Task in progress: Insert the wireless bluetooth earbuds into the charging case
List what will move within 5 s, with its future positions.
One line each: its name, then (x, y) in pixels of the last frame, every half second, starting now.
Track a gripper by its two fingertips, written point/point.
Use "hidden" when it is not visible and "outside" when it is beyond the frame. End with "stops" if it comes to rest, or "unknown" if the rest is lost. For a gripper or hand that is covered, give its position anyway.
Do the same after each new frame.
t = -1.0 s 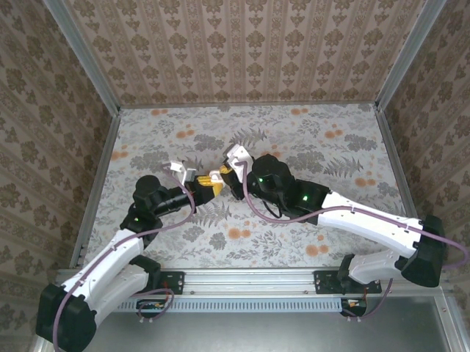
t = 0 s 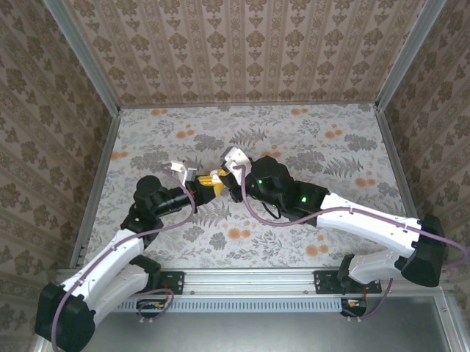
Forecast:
white charging case: (217, 177) (217, 177) (217, 176) (218, 176) (218, 176) (218, 176) (218, 176) (221, 178) (230, 180) (235, 183) (236, 185)
white earbud: (218, 175) (218, 175) (218, 174) (220, 174) (221, 174) (222, 174) (222, 174) (225, 176) (234, 178) hidden hidden
robot's left gripper: (220, 182)/(221, 183) (220, 181)/(221, 183) (221, 181)/(222, 183) (221, 181)/(222, 183) (221, 181)/(222, 183) (220, 180)/(222, 182) (221, 181)/(222, 183) (220, 180)/(221, 182) (231, 181)/(232, 184) (235, 183)/(236, 186) (236, 184)/(236, 187)
robot's right gripper: (220, 171)/(220, 171) (222, 170)/(222, 170) (220, 169)/(220, 169) (223, 170)/(223, 170) (222, 171)/(222, 171) (224, 173)/(224, 173) (222, 178)/(230, 171) (228, 173)/(241, 164) (237, 163)/(241, 163) (233, 170)/(235, 170) (235, 175)/(237, 175)

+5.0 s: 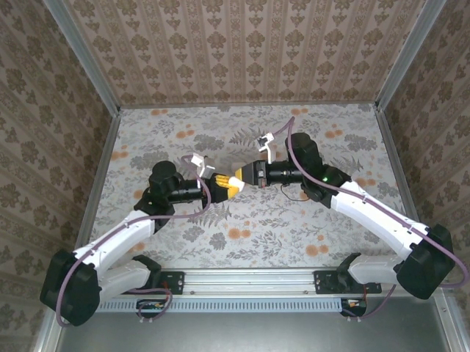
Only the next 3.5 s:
white charging case: (236, 185) (234, 186) (233, 195) (232, 202) stops
robot's left gripper: (236, 184)/(237, 187) (235, 187)/(235, 188) (234, 195)/(235, 197) (231, 202)/(235, 204) (207, 183)/(225, 190) (148, 169)/(173, 170) (143, 168)/(168, 168) (143, 165)/(168, 165)
robot's right gripper: (235, 175)/(237, 175) (235, 178)/(239, 176) (275, 168)/(297, 163) (307, 177)/(336, 180) (328, 175)/(356, 181) (329, 167)/(355, 172) (321, 162)/(347, 165) (321, 162)/(346, 165)

